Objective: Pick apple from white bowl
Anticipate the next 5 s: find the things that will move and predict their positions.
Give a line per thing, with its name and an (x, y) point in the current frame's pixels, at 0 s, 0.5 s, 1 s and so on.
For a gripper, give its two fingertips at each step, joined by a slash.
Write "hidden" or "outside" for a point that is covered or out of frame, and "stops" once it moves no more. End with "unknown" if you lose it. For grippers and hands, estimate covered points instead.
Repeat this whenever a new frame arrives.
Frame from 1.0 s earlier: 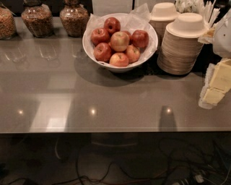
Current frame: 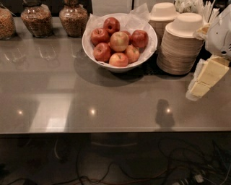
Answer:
robot gripper: (191, 97)/(195, 35) (170, 80)/(182, 24) (150, 66)/(163, 16) (137, 57)/(149, 13) (138, 57)/(149, 15) (128, 53)/(137, 14) (122, 49)/(130, 18) (119, 48)/(127, 23) (115, 50)/(124, 25) (114, 50)/(123, 27) (114, 50)/(121, 30)

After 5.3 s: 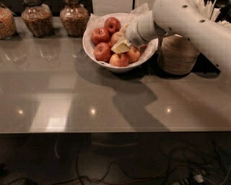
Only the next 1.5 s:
red-yellow apple: (120, 41) (122, 41) (123, 40) (125, 40)
robot gripper: (114, 51)/(121, 31) (117, 51)/(122, 31) (119, 52)/(124, 30) (121, 52)/(125, 29)

